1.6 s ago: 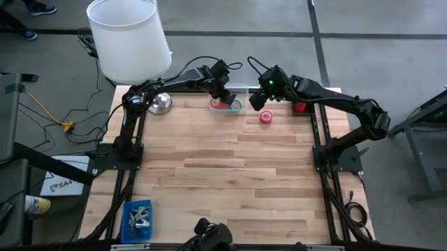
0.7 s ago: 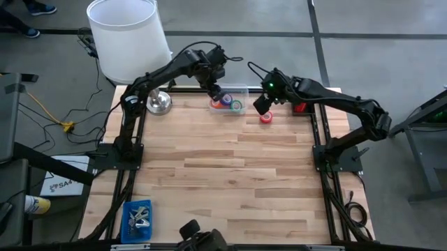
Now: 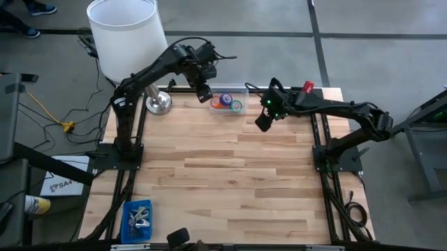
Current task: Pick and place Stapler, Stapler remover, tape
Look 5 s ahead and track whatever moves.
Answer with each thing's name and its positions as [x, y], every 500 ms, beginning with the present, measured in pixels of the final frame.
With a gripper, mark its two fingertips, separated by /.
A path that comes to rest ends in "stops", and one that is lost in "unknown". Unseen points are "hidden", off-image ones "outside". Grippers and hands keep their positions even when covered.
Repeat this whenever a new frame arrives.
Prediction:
red tape roll: hidden hidden hidden [266, 117] [266, 117] [265, 117] [266, 119] [258, 114] [250, 109] [242, 103] hidden
robot's left gripper: [203, 88]/[206, 95] [199, 88]/[201, 96] [193, 105]/[193, 114] [173, 123]/[173, 130] [162, 131]/[162, 137] [177, 140]/[177, 145] stops
robot's right gripper: [261, 119]/[268, 112] [263, 119]/[271, 115] [262, 120]/[270, 115] [262, 123]/[268, 117] [261, 125]/[267, 118] [261, 128]/[266, 121] [263, 130]/[267, 122] [265, 133]/[266, 127] [263, 129]/[263, 128] [242, 110]/[242, 109] [228, 98]/[229, 97]

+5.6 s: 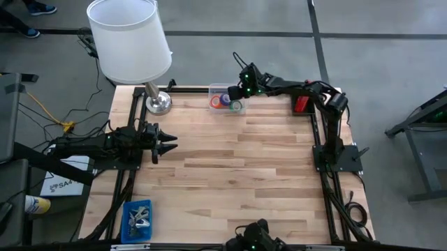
robot's right gripper: [232, 94]/[234, 94] [230, 96]/[235, 95] [233, 100]/[238, 96] [229, 122]/[232, 116] [223, 141]/[225, 135] [251, 134]/[253, 128] [268, 138]/[268, 133] [269, 153]/[268, 147] [274, 153]/[274, 147] [278, 148]/[277, 141] [278, 148]/[277, 141]

